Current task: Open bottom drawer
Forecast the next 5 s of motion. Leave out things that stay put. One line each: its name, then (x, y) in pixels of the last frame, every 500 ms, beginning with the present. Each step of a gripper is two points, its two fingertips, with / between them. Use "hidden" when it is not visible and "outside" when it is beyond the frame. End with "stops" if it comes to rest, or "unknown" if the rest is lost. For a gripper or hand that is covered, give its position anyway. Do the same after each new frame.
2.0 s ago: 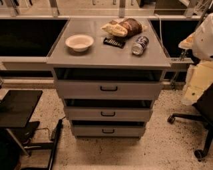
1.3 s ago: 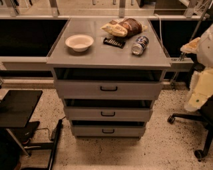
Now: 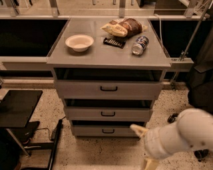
robot gripper: (131, 126)/(142, 169) (130, 132)/(140, 169) (140, 131)/(146, 169) (156, 127)/(155, 168) (171, 123)/(164, 166) (169, 127)/(162, 168) (168, 131)/(160, 169) (156, 132)/(149, 165) (142, 133)/(137, 163) (132, 134)/(129, 161) (131, 134)/(127, 160)

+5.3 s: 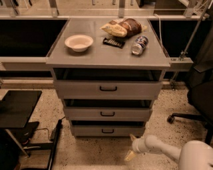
robot gripper: (130, 134)/(125, 160) (126, 131)/(122, 154) (125, 129)/(120, 152) (127, 124)/(121, 150) (126, 123)/(119, 148) (127, 122)/(119, 144) (123, 122)/(115, 142) (125, 122)/(116, 141) (124, 122)/(117, 137) (122, 122)/(117, 133) (121, 124)/(118, 134)

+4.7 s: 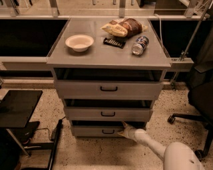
grey drawer with black handle: (108, 129) (108, 129) (108, 129) (108, 130) (108, 131) (108, 131) (109, 131) (109, 132) stops
robot gripper: (122, 122)/(117, 133) (121, 125)/(118, 134) (120, 126)/(117, 134) (121, 127)/(118, 135) (121, 127)/(118, 136) (121, 128)/(118, 137) (121, 129)/(119, 138) (122, 130)/(119, 139) (121, 131)/(119, 140) (122, 132)/(120, 141) (122, 133)/(120, 142)

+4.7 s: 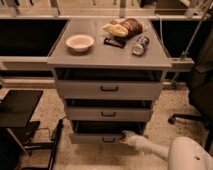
grey drawer with black handle: (109, 133) (108, 134) (108, 134) (108, 135) (108, 136) (108, 137) (109, 137) (109, 138) (108, 139) stops
robot gripper: (122, 132)/(120, 141) (122, 133)/(120, 142) (122, 134)/(120, 144) (122, 136)/(119, 145) (122, 137)/(119, 147) (122, 139)/(120, 149) (122, 141)/(120, 151) (123, 142)/(120, 153) (122, 144)/(119, 155) (123, 145)/(120, 156) (123, 147)/(120, 157)

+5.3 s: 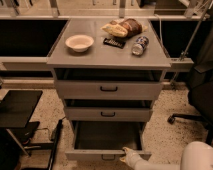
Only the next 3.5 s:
robot gripper: (123, 148)/(120, 158) (123, 149)/(120, 160) (123, 151)/(120, 162) (123, 153)/(120, 163) (123, 153)/(120, 164) (124, 154)/(120, 165) (124, 152)/(120, 164) (129, 147)/(122, 168)

